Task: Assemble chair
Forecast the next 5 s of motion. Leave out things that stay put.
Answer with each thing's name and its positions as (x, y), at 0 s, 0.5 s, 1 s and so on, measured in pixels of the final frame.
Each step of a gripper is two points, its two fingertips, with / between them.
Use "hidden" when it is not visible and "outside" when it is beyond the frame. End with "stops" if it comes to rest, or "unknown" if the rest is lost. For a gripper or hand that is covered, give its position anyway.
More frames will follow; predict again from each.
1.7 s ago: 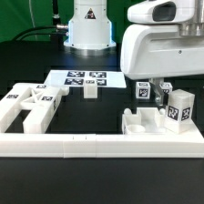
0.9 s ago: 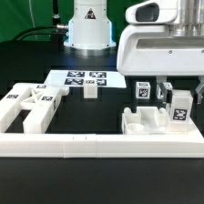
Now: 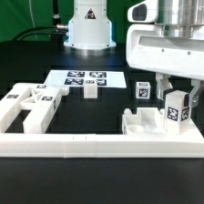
gripper: (171, 100)/(187, 104) (159, 99)/(199, 104) (156, 100)/(198, 104) (149, 97)/(190, 103) (159, 103)/(199, 101) (159, 106)/(194, 99) (166, 111)/(190, 104) (171, 109)/(186, 106) (172, 107)/(190, 107) (169, 105)/(187, 109) (165, 103)/(194, 112)

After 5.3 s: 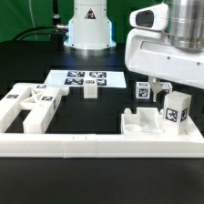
white chair leg: (176, 113) (176, 113) (176, 113) (176, 113) (176, 113) (176, 113) (179, 114) (176, 114) (170, 114) stops
white chair seat: (153, 126) (153, 126) (153, 126) (153, 126) (153, 126) (151, 126) (154, 126) (152, 125) (148, 124) stops
gripper: (163, 103)/(201, 113) (160, 105)/(202, 109) (161, 108)/(200, 106) (162, 110)/(195, 104) (165, 109)/(188, 99) (171, 107)/(182, 102) (171, 105)/(189, 104) (165, 103)/(184, 106) (158, 102)/(176, 106) (134, 75)/(176, 80) (122, 73)/(163, 78)

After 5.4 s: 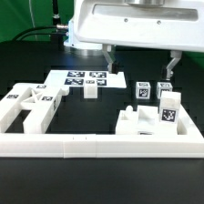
white chair leg: (91, 87) (91, 87) (91, 87) (91, 87) (91, 87) (91, 87) (91, 87) (91, 87) (92, 85) (93, 69) (95, 66)
gripper: (112, 72)/(153, 75) (72, 83)/(106, 86) (75, 82)/(108, 84) (72, 83)/(103, 84) (75, 81)/(106, 83) (74, 83)/(103, 83) (75, 86)/(104, 87) (77, 87)/(104, 89) (85, 87)/(97, 88) (86, 66)/(101, 65) (85, 71)/(100, 70)

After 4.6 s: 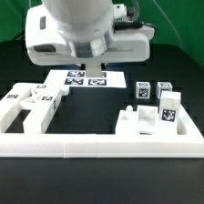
white chair leg: (93, 66) (97, 65) (104, 63) (105, 67) (107, 72) (110, 82) (116, 89) (124, 92) (129, 96) (132, 100) (132, 101)
gripper: (86, 68)/(101, 67) (89, 74)/(104, 73) (96, 64)/(111, 63) (96, 68)/(112, 67) (96, 68)/(114, 68) (103, 72)/(121, 72) (99, 76)/(118, 76) (119, 81)/(137, 81) (123, 86)/(141, 86) (122, 88)/(140, 88) (120, 86)/(138, 86)

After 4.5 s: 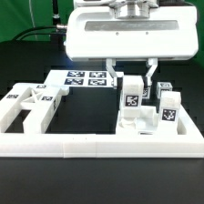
white chair leg: (132, 100) (132, 101) (132, 102) (131, 104) (130, 107) stops
gripper: (122, 88)/(140, 88) (120, 86)/(138, 86) (123, 89)/(140, 89) (123, 96)/(141, 96) (113, 95)/(150, 95) (110, 83)/(151, 83) (111, 86)/(152, 85) (113, 87)/(153, 85) (108, 93)/(148, 90) (119, 93)/(137, 92) (120, 92)/(138, 93)

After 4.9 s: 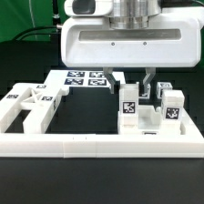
white chair leg: (172, 112) (175, 112) (178, 112) stops
white chair leg: (129, 108) (133, 108) (137, 108) (139, 109) (138, 110) stops
white chair seat: (149, 123) (151, 124) (153, 125) stops
gripper: (120, 92)/(138, 93) (121, 92)/(138, 94) (129, 91)/(142, 95) (137, 91)/(145, 96) (127, 89)/(154, 98) (120, 92)/(159, 96) (118, 94)/(159, 94) (117, 96)/(156, 93) (128, 95)/(145, 94) (128, 92)/(145, 94) (135, 91)/(147, 95)

